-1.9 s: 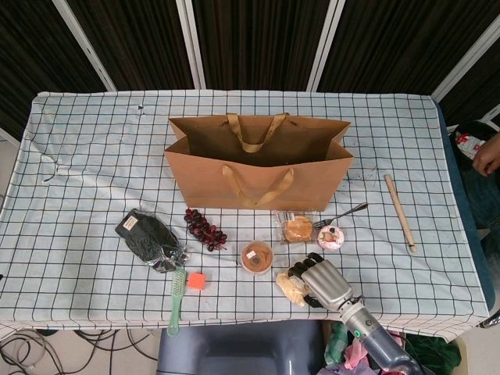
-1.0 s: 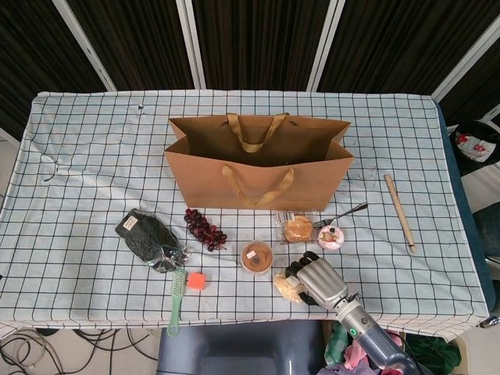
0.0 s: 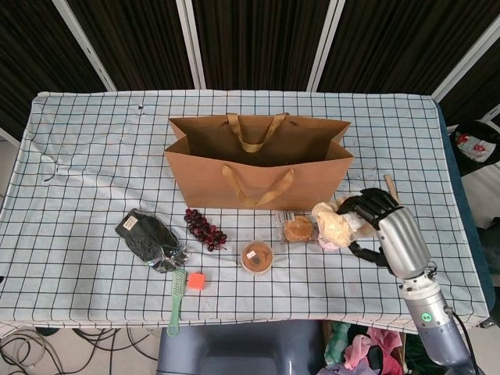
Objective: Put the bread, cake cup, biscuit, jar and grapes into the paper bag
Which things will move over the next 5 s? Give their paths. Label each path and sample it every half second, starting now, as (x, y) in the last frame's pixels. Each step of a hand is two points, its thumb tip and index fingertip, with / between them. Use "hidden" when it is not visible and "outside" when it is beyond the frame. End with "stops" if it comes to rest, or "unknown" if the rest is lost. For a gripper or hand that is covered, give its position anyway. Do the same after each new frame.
wrapped bread: (341, 223) (316, 155) (259, 140) hidden hidden hidden hidden hidden hidden hidden hidden
pink cake cup: (330, 237) (330, 237) (330, 237) (330, 237) (330, 237) (330, 237) (330, 237) (330, 237) (330, 237) (336, 228) (381, 187)
right robot hand: (351, 245)/(338, 213) (326, 177)/(313, 143) (265, 152)/(255, 124) (273, 166)/(266, 109) (335, 162)/(346, 97) (373, 248)/(375, 197) (344, 265)/(338, 218) (333, 258)/(326, 216) (329, 256)/(322, 223) (332, 242)/(330, 213) (371, 204)/(380, 167)

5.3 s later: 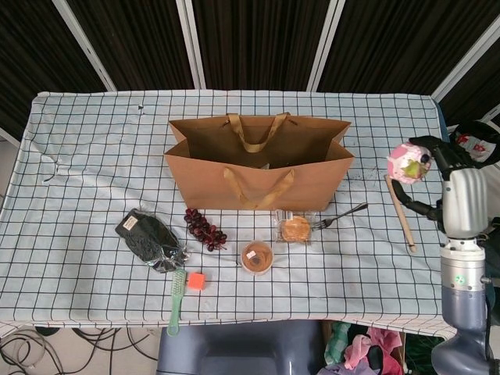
pink cake cup: (409, 162) (321, 138) (277, 141) hidden hidden hidden hidden hidden hidden hidden hidden
biscuit in clear wrapper: (295, 227) (295, 227) (295, 227) (295, 227) (295, 227) (295, 227) (295, 227) (294, 227) (294, 227) (295, 228) (376, 195)
right robot hand: (394, 180)/(409, 140) (315, 158)/(315, 117) (277, 160)/(270, 118) (310, 157)/(313, 100) (359, 190)/(369, 135) (351, 251)/(347, 202) (307, 258)/(298, 213) (298, 252)/(288, 209) (297, 246)/(289, 212) (298, 241)/(291, 216) (375, 214)/(385, 180)

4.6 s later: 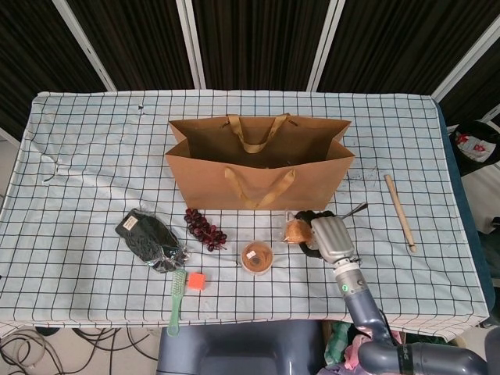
biscuit in clear wrapper: (298, 229) (396, 187) (364, 131) hidden hidden hidden hidden hidden hidden hidden hidden
right robot hand: (301, 242)/(295, 216) (394, 207)/(407, 171) (362, 155)/(373, 112) (315, 162)/(323, 105) (294, 168)/(303, 98) (370, 191)/(392, 125) (356, 260)/(355, 206) (302, 283)/(286, 236) (275, 277)/(257, 235) (262, 275)/(247, 239) (260, 273)/(246, 237)

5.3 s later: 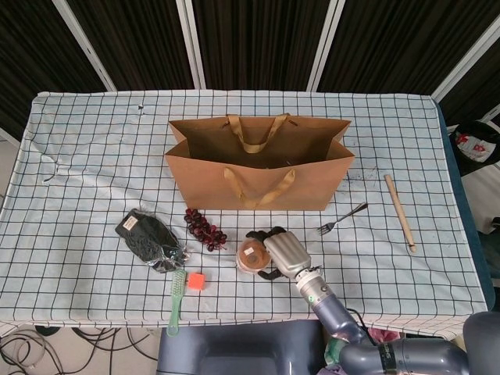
clear plastic jar: (254, 255) (294, 225) (385, 178) (338, 143) (286, 143) (270, 155) (264, 163) stops
right robot hand: (259, 272)/(246, 235) (294, 245)/(293, 201) (378, 205)/(398, 148) (334, 170)/(347, 111) (285, 168)/(288, 114) (310, 165)/(325, 113) (373, 151)/(414, 97) (431, 230)/(465, 174) (412, 274)/(431, 223) (409, 277)/(428, 228) (409, 278)/(428, 228)
left robot hand: outside outside outside outside outside outside outside (21, 263)/(0, 213) (92, 254)/(98, 199) (165, 246)/(190, 201) (191, 253)/(221, 214)

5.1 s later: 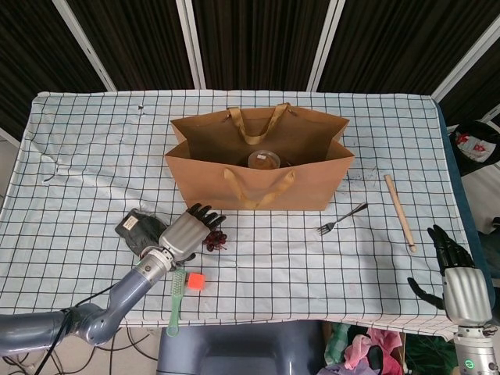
bunch of dark red grapes: (205, 230) (205, 230) (205, 230) (208, 232) (212, 235) (222, 242) (227, 200) (225, 137) hidden hidden hidden
right robot hand: (409, 278)/(428, 228) (412, 276)/(434, 227) (413, 275)/(436, 226) (413, 274)/(436, 226) (415, 273)/(438, 225) (418, 272)/(444, 225) (421, 271)/(448, 224) (426, 269)/(453, 223) (429, 268)/(458, 223) (431, 268)/(461, 223) (427, 274)/(449, 226)
left robot hand: (195, 255)/(225, 217) (199, 251)/(224, 220) (203, 244)/(224, 223) (207, 242)/(224, 227) (212, 243)/(230, 229) (225, 250)/(245, 232) (229, 208)/(249, 187) (224, 148)/(242, 123) (226, 137)/(248, 100) (234, 152)/(262, 98) (163, 189)/(187, 127)

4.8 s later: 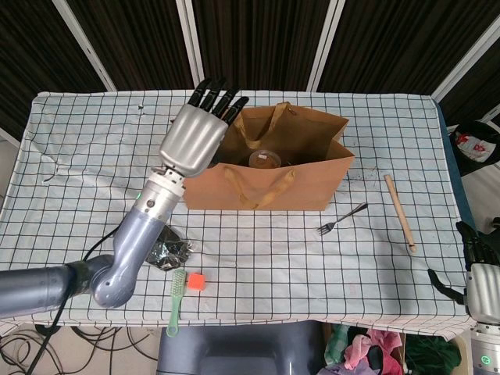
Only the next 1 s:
right robot hand: (429, 270)/(457, 223) (424, 280)/(437, 230) (422, 279)/(437, 230)
left robot hand: (215, 162)/(248, 98) (85, 230)/(96, 171) (34, 277)/(30, 220)

